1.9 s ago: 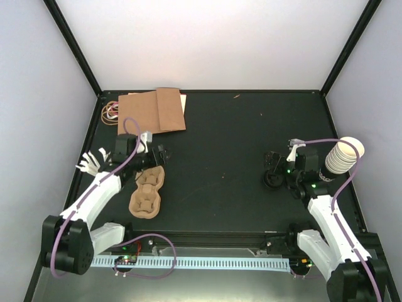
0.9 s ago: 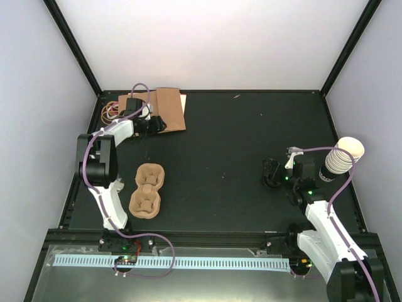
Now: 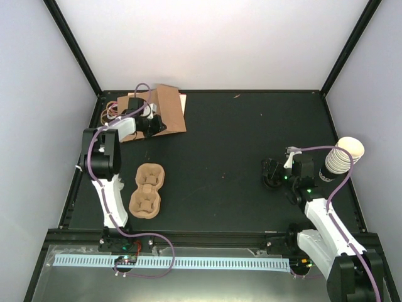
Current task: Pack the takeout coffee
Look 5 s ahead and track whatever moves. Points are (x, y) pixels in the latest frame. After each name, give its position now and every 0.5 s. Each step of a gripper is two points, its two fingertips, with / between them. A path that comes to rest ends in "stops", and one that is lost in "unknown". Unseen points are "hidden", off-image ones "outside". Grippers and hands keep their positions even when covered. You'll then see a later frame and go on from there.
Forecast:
brown paper bag: (153, 113) (169, 121) (198, 145) (207, 160) (207, 162) (207, 162) (207, 162) (207, 162) (207, 162) (205, 162) (203, 163)
left gripper: (166, 126)/(165, 129) (180, 138)/(180, 140) (204, 169)/(203, 172) (216, 174)/(213, 181) (181, 154)/(180, 162) (168, 141)/(168, 148) (167, 133)/(166, 140) (169, 133)/(167, 139) (172, 131)/(171, 134) (174, 130)/(174, 132) (176, 129)/(176, 131)
right gripper: (262, 160)/(262, 172) (261, 160)/(261, 172) (261, 155)/(259, 169) (266, 148)/(262, 162) (252, 147)/(248, 159) (244, 148)/(241, 161) (241, 149)/(238, 162) (241, 150)/(238, 164) (240, 151)/(238, 164) (232, 153)/(231, 165) (224, 156)/(225, 167)

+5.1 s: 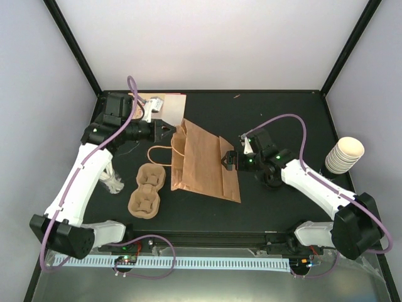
brown paper bag: (202, 163) (202, 164) (202, 164) (203, 164) (206, 163) (212, 156) (209, 156) (203, 159) (192, 155) (185, 148) (193, 143)
left gripper: (177, 129)/(177, 131) (176, 130)/(176, 132) (176, 131)/(176, 133) (176, 131)/(176, 133) (174, 131)/(174, 134) (163, 130)/(163, 132) (155, 129)/(155, 132) (158, 126)/(158, 128) (174, 118)/(174, 121) (193, 110)/(193, 113) (198, 107)/(198, 109)
right gripper: (223, 156)/(224, 167) (219, 159)/(220, 171) (215, 161)/(217, 176) (217, 162)/(221, 176) (219, 161)/(222, 175) (241, 155)/(241, 167) (248, 155)/(247, 166) (244, 157)/(243, 164) (242, 160)/(241, 164) (237, 159)/(239, 165) (239, 142)/(246, 156)

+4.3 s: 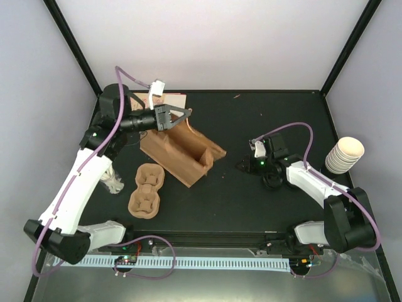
brown paper bag: (182, 150) (190, 145) (195, 142) (196, 143) (198, 141) (201, 137) (205, 133) (213, 132) (222, 132) stops
left gripper: (191, 111)/(191, 114) (196, 108)/(196, 110) (200, 107)/(200, 110) (202, 109)/(202, 111) (202, 108)/(202, 110) (200, 105)/(200, 107) (196, 105)/(196, 108) (184, 124)/(182, 130) (172, 143)/(168, 152) (166, 167)/(163, 176) (167, 177)/(165, 185)
right gripper: (237, 164)/(237, 168) (238, 147)/(243, 159) (242, 136)/(249, 152) (228, 136)/(236, 152) (216, 138)/(224, 152) (216, 136)/(222, 149) (218, 134)/(221, 145) (224, 127)/(226, 138) (230, 119)/(231, 131) (239, 122)/(241, 135) (244, 151)/(248, 163)

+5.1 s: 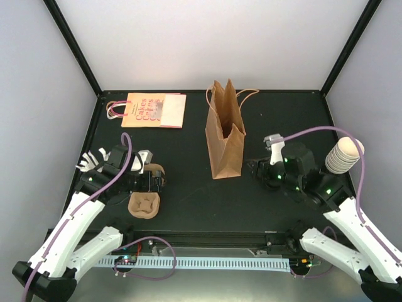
brown paper bag: (225, 131) (225, 131) (225, 131) (224, 131) (221, 128) (216, 123) stops
pulp cup carrier: (147, 191) (147, 191) (147, 191) (147, 191) (147, 191) (147, 191) (147, 191) (147, 191) (148, 190) (156, 182) (158, 181)
left gripper: (167, 178)/(165, 186) (170, 180)/(166, 187) (171, 180)/(166, 187) (171, 181)/(166, 187) (171, 181)/(166, 187) (170, 181)/(166, 188) (168, 182)/(165, 190) (174, 175)/(172, 188) (173, 173)/(165, 183) (176, 168)/(169, 175) (177, 164)/(171, 171)
right gripper: (245, 161)/(250, 172) (234, 181)/(239, 190) (231, 179)/(233, 187) (230, 175)/(231, 184) (222, 166)/(225, 173) (221, 160)/(224, 168) (226, 164)/(230, 174) (230, 171)/(235, 181) (231, 172)/(237, 183) (232, 174)/(239, 185) (233, 176)/(239, 186)

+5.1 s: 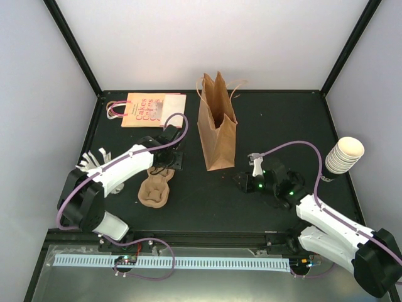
pulp cup carrier: (158, 181) (157, 181) (157, 181) (157, 181) (161, 183) (167, 185) (171, 187) stops
left gripper: (178, 164)/(171, 170) (177, 165)/(170, 171) (176, 165)/(170, 171) (175, 166)/(170, 172) (175, 166)/(171, 172) (177, 166)/(173, 171) (180, 166)/(176, 171) (180, 167)/(177, 172) (181, 168)/(177, 173) stops
right gripper: (233, 177)/(239, 187) (232, 177)/(239, 187) (232, 177)/(239, 187) (232, 177)/(238, 187) (229, 179)/(235, 188) (218, 184)/(223, 192) (197, 184)/(201, 191) (187, 182)/(190, 187) (186, 179)/(189, 185) (187, 178)/(190, 184) (190, 178)/(194, 184)

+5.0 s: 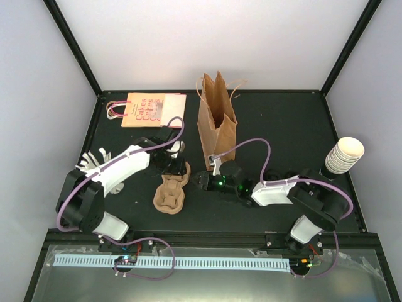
right gripper: (191, 178)/(194, 184) (192, 178)/(195, 185) (193, 179)/(196, 185) (194, 179)/(197, 185) (194, 179)/(197, 185) (192, 178)/(194, 185) (187, 178)/(189, 183) (184, 178)/(186, 181) stops

